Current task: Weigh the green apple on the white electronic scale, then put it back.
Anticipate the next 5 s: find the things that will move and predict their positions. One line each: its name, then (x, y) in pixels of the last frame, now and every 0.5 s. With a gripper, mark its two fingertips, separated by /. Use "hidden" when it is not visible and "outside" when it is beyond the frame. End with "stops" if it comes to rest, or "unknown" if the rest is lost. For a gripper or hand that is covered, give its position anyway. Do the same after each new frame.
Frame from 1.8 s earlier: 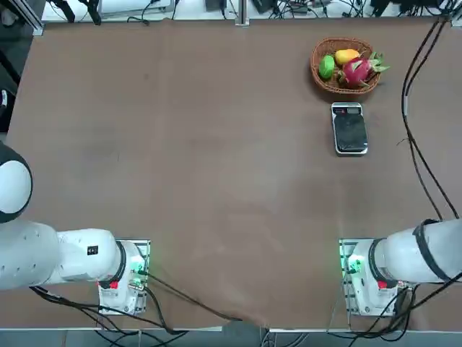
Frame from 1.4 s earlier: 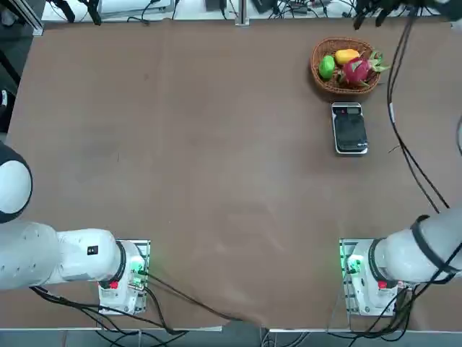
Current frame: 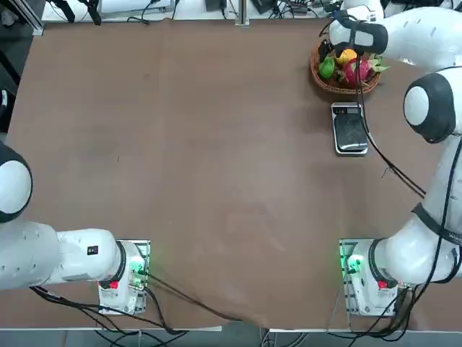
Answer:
green apple: (327, 67) (327, 67) (327, 67) (327, 67) (330, 61) (341, 50) (356, 53) (367, 75) (374, 96) (370, 108) (363, 115)
right gripper: (321, 61)/(338, 58) (321, 67)/(337, 63) (320, 70)/(335, 67) (320, 70)/(334, 68) (323, 64)/(337, 62) (333, 54)/(349, 51) (347, 58)/(364, 54) (358, 80)/(376, 77) (365, 101)/(382, 98) (360, 114)/(378, 111) (354, 119)/(371, 117)

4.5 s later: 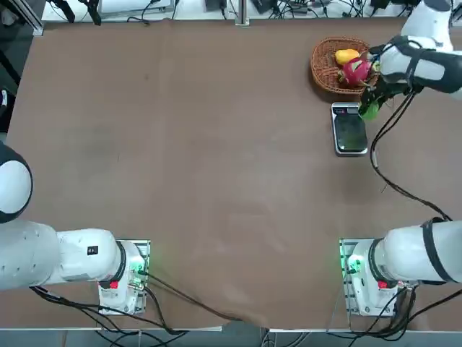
green apple: (370, 108) (363, 115) (357, 119) (355, 122) stops
right gripper: (360, 114)/(378, 111) (354, 119)/(371, 117) (349, 124)/(364, 121) (348, 126)/(363, 124) (347, 127)/(362, 125) (347, 128)/(362, 126) (345, 129)/(363, 127) (349, 117)/(366, 114) (358, 78)/(376, 75) (363, 55)/(382, 52) (365, 44)/(385, 41)

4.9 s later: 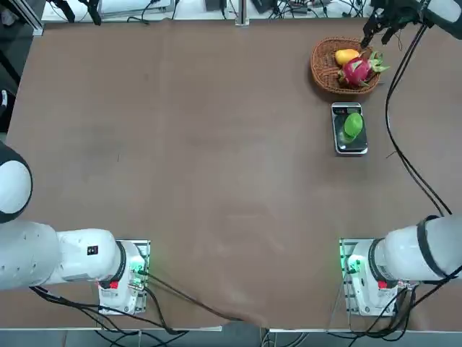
right gripper: (363, 47)/(383, 44) (369, 37)/(391, 33) (378, 26)/(402, 21) (376, 36)/(399, 32) (366, 64)/(387, 62) (355, 99)/(373, 98) (350, 113)/(369, 112) (347, 120)/(365, 118) (346, 124)/(363, 123) stops

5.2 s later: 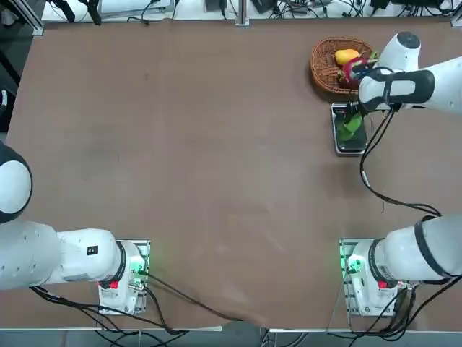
green apple: (353, 121) (354, 90) (346, 60) (335, 60) (326, 67) stops
right gripper: (345, 124)/(360, 122) (346, 93)/(362, 90) (338, 64)/(354, 61) (327, 63)/(342, 60) (318, 70)/(333, 67) (318, 70)/(334, 67) (320, 54)/(336, 50) (335, 27)/(354, 22) (355, 17)/(378, 12) (372, 19)/(397, 15) (383, 25)/(409, 21)

